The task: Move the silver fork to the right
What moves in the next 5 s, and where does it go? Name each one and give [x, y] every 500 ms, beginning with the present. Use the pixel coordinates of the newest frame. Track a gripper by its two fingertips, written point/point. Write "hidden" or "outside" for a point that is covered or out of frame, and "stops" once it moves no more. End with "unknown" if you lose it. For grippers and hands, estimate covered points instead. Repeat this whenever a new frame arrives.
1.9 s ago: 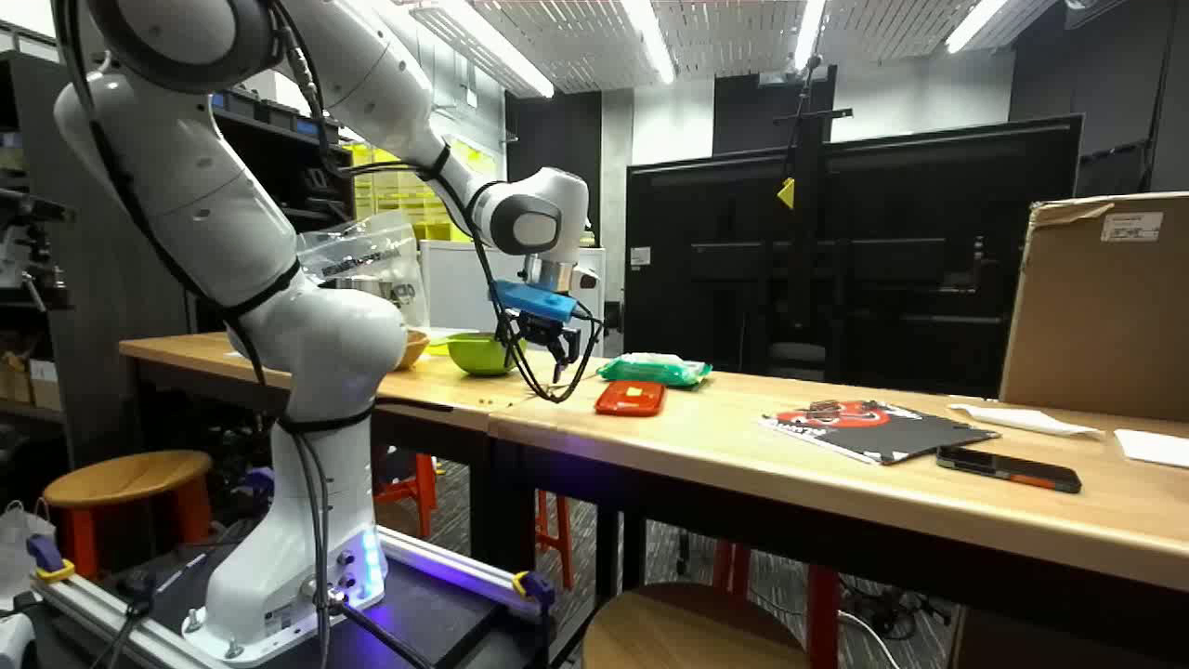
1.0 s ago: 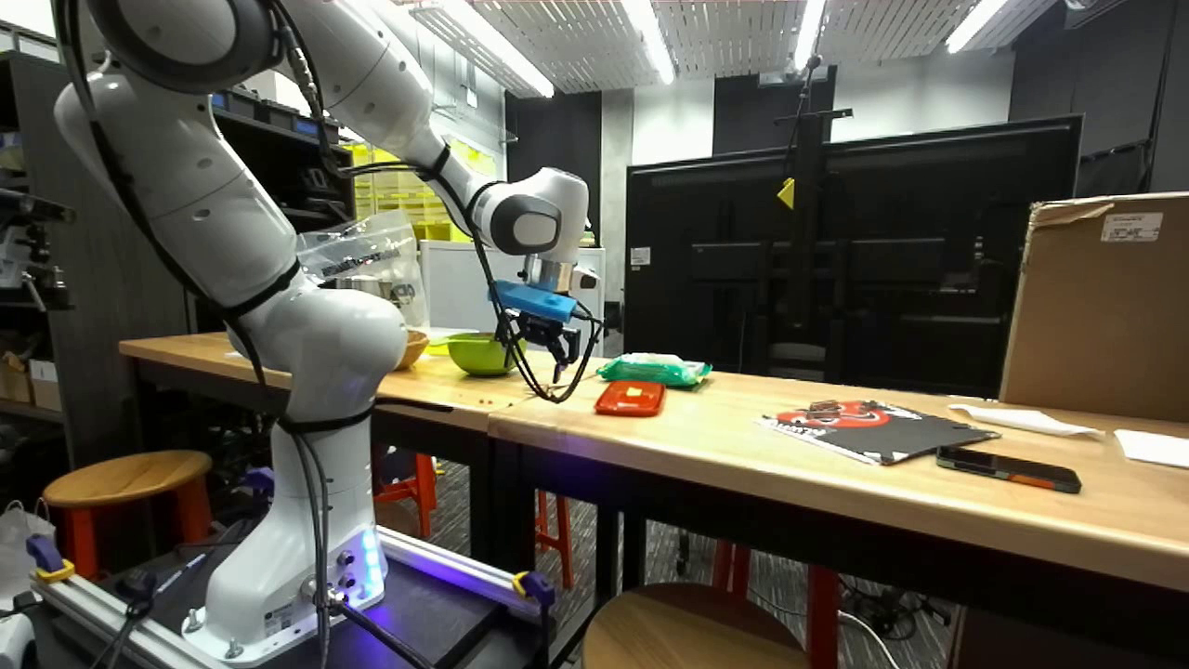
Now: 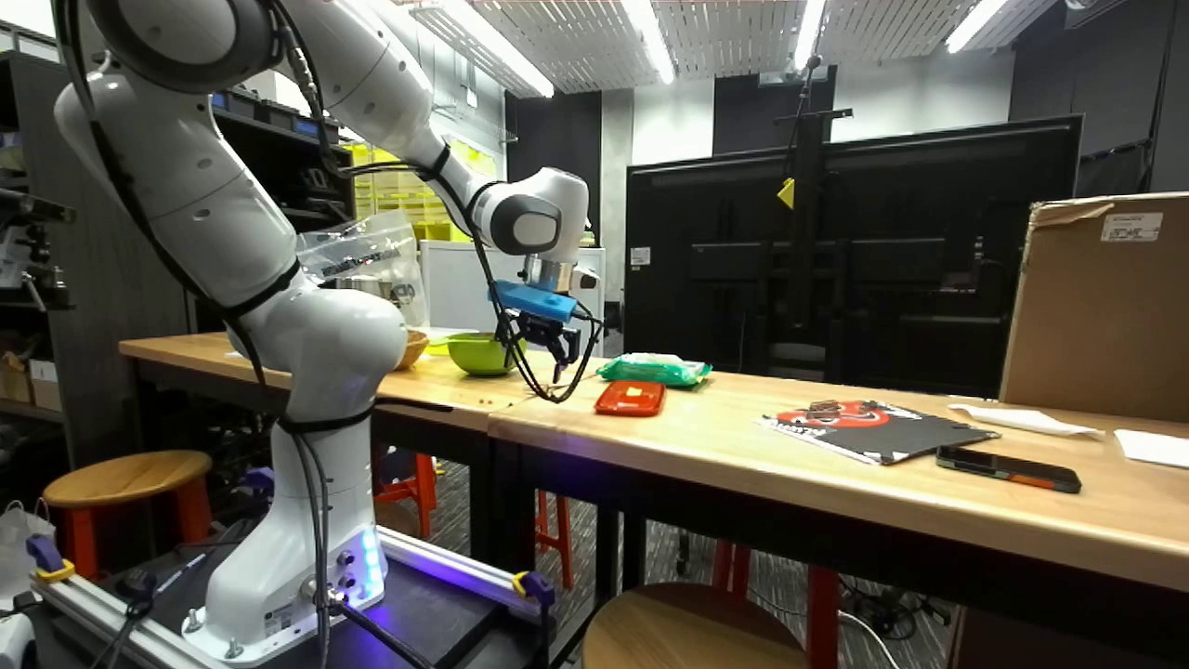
gripper: [554, 380]/[510, 367] [554, 380]/[510, 367] [576, 369]/[532, 363] [581, 364]/[539, 363] [566, 373]/[525, 374] [558, 375]/[518, 377] [559, 381]/[519, 382] [559, 385]/[527, 385] [550, 389]/[541, 388] [547, 388]/[546, 388] [552, 384]/[551, 384]

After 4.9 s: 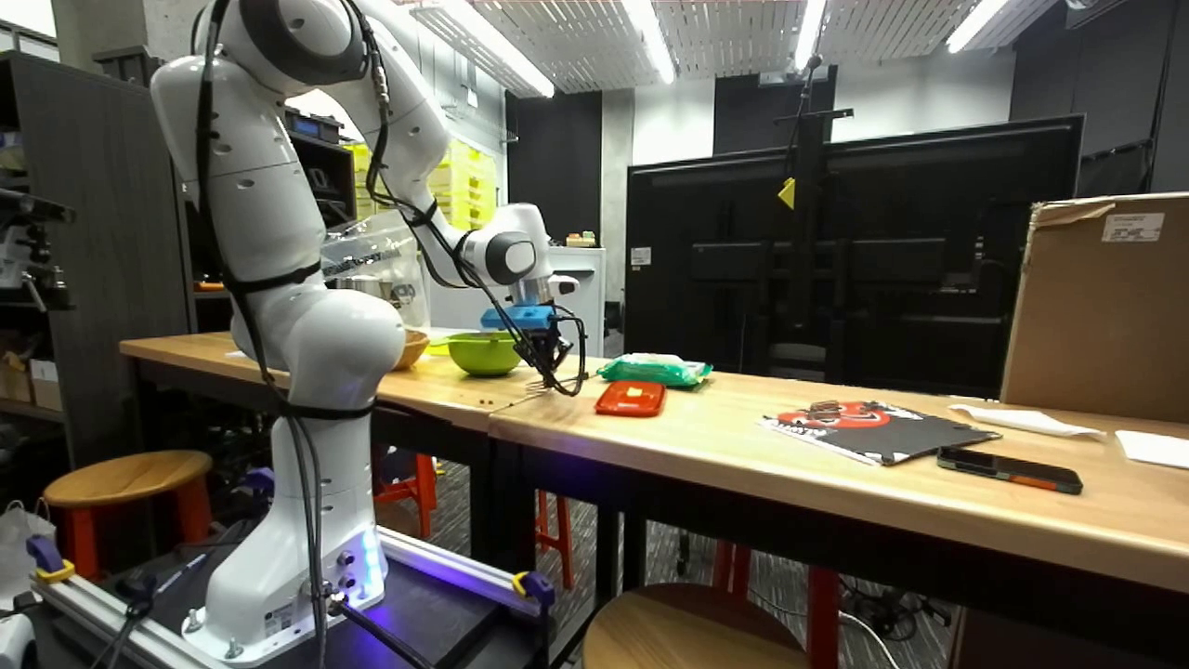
silver fork: [539, 390] [558, 386] [573, 384] [591, 377] [612, 363] [625, 366] [630, 374] [644, 365] [658, 356] [668, 355] [669, 370]
gripper: [550, 385]/[549, 385] [568, 383]/[567, 383] [579, 385]/[578, 385] [590, 384]/[589, 384] [615, 362]/[615, 361] [627, 364]/[626, 363] [634, 380]/[633, 379] [650, 362]/[649, 361] [656, 349]/[655, 348] [672, 355]/[671, 354] [667, 378]/[666, 377]

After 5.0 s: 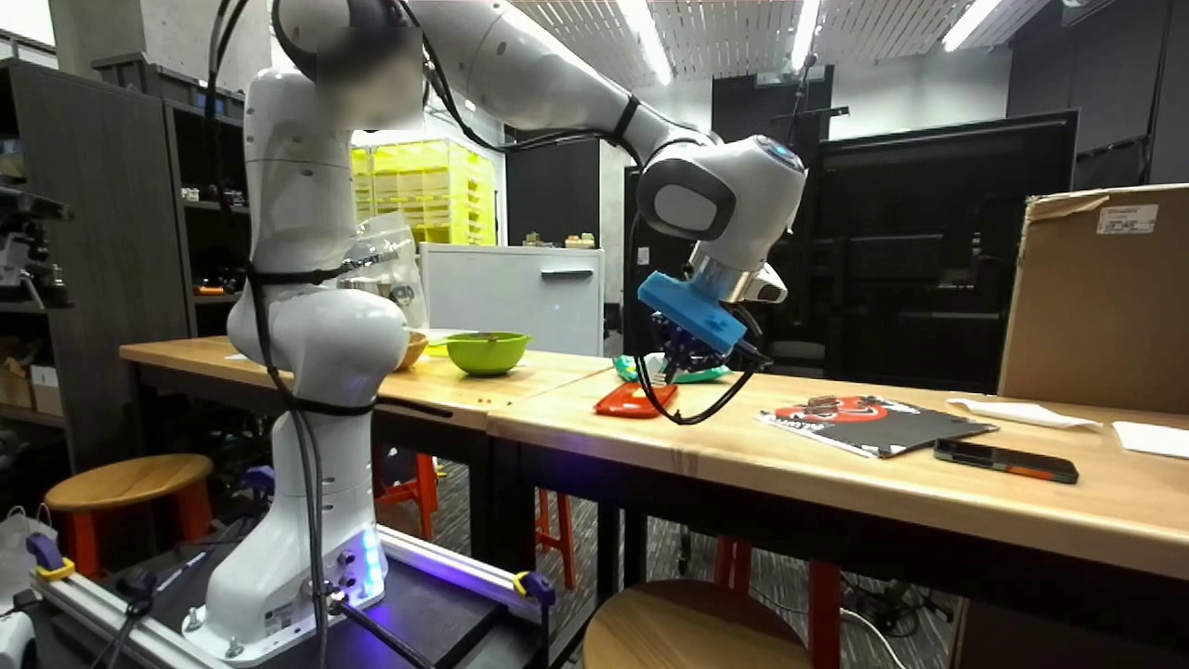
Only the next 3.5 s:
silver fork: [669, 370] [677, 380] [688, 395] [687, 407] stops
gripper: [667, 378]/[666, 377] [683, 393]/[682, 392] [699, 400]/[698, 399] [708, 408]/[694, 398] [727, 413]/[690, 386] [748, 407]/[696, 379] [731, 385]/[676, 370] [679, 366]/[629, 358]

